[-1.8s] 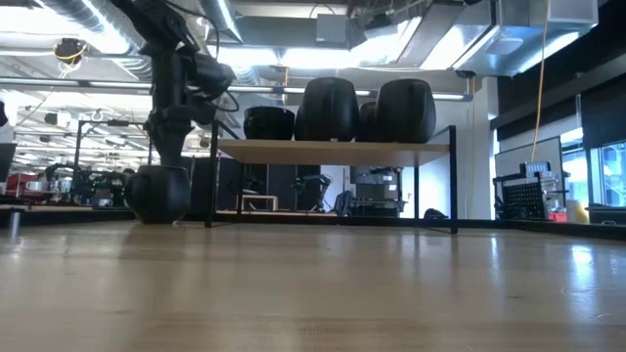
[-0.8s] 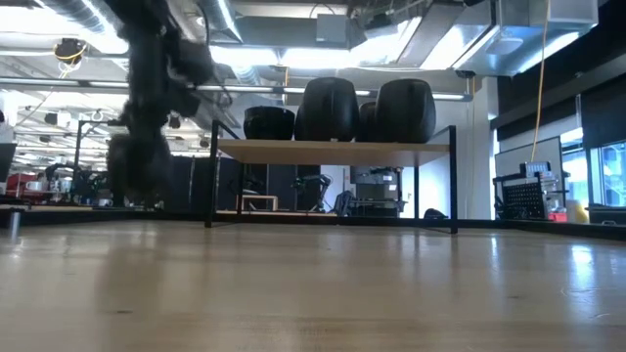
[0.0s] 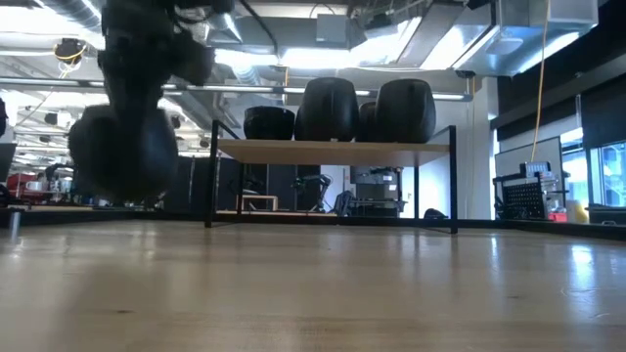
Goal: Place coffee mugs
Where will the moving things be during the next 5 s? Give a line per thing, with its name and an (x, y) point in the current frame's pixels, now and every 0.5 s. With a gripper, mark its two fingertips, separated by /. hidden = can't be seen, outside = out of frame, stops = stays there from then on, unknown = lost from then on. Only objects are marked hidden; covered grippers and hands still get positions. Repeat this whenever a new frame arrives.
black coffee mug: (123, 154) (204, 175) (216, 183) (223, 187) stops
robot's left gripper: (135, 143)/(135, 142) (214, 166)/(215, 166) (230, 181)/(233, 178) (233, 117)/(237, 107) (237, 121)/(236, 114) (222, 154)/(226, 150) (221, 152)/(226, 148) (221, 69)/(221, 59) (148, 103)/(139, 84) (148, 81)/(136, 54) (167, 166)/(177, 159)
robot's right gripper: outside/(468, 6) outside/(472, 8) outside/(476, 12) outside/(477, 12) outside/(476, 12) outside/(476, 12) outside/(476, 12) outside/(477, 12) outside/(471, 9) outside/(472, 10) (479, 11)/(481, 19)

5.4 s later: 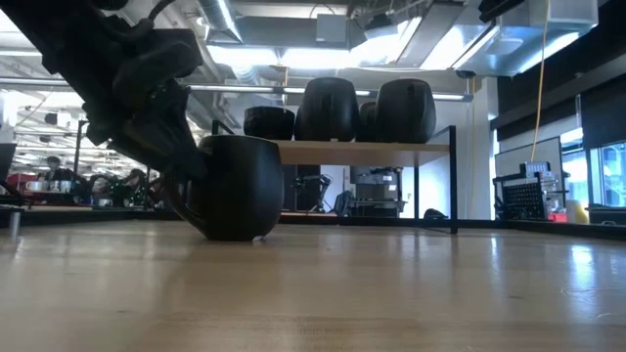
black coffee mug: (228, 188) (236, 180) (276, 71) (263, 46) (258, 74) (264, 97) (267, 100) (271, 108) stops
robot's left gripper: (189, 183)/(203, 180) (205, 168)/(210, 166) (256, 57)/(263, 53) (250, 30)/(256, 27) (252, 57)/(258, 56) (259, 81)/(265, 80) (262, 86)/(269, 85) (270, 94)/(276, 93) (268, 103)/(276, 102) (264, 97)/(279, 94) (267, 66)/(284, 60)

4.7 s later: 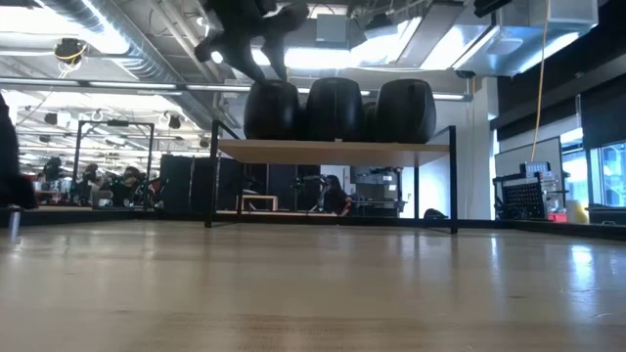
robot's left gripper: (267, 87)/(284, 83) (267, 56)/(282, 49) (271, 37)/(284, 26) outside outside outside outside outside outside (139, 8)/(139, 7) (137, 4)/(136, 4)
robot's right gripper: (474, 7)/(476, 14) (477, 8)/(477, 15) (477, 8)/(477, 15) outside outside outside outside outside outside outside outside/(495, 1)

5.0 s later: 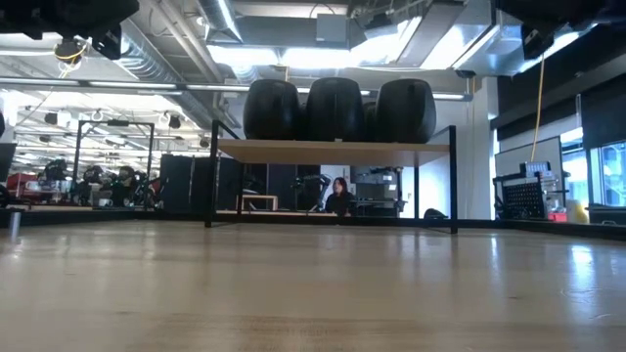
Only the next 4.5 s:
robot's left gripper: (137, 4)/(136, 4) (146, 19)/(146, 19) (154, 46)/(153, 46) (157, 51)/(156, 51) (158, 67)/(158, 67) stops
robot's right gripper: outside/(495, 1) (496, 39)/(494, 41) (538, 38)/(534, 40) (504, 77)/(502, 79) (495, 85)/(494, 87) stops

